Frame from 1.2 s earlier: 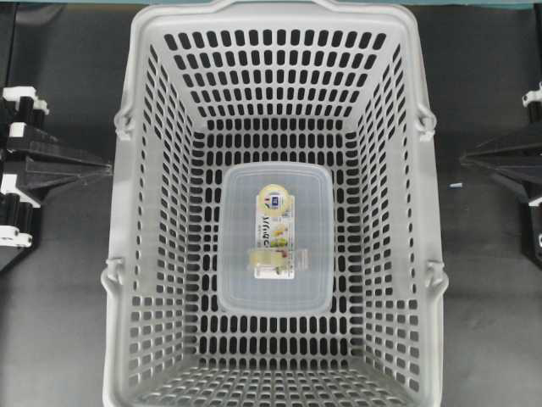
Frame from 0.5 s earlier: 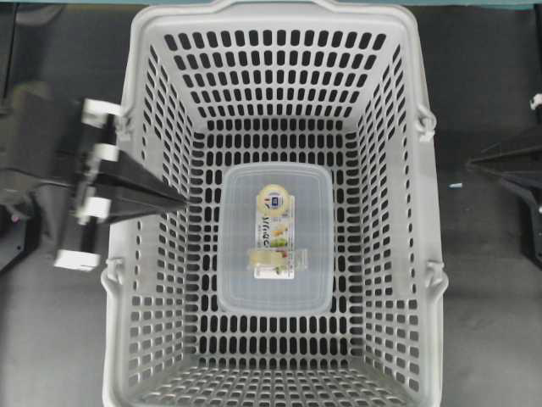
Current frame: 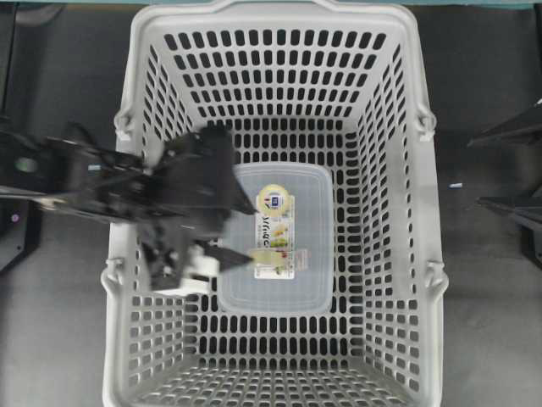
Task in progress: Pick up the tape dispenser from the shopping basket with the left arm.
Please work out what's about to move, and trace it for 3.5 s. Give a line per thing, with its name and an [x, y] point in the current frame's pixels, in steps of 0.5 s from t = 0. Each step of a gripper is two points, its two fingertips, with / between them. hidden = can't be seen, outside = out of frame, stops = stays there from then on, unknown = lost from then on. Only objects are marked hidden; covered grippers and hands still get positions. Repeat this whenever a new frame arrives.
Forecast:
clear tape dispenser with yellowish tape: [276, 259] [276, 259] [276, 259] [289, 244] [284, 239] stops
left gripper: [256, 211]/[253, 259] [263, 223]/[261, 265] [271, 234]/[268, 271] [284, 233]/[281, 255] [279, 227]/[276, 250] stops

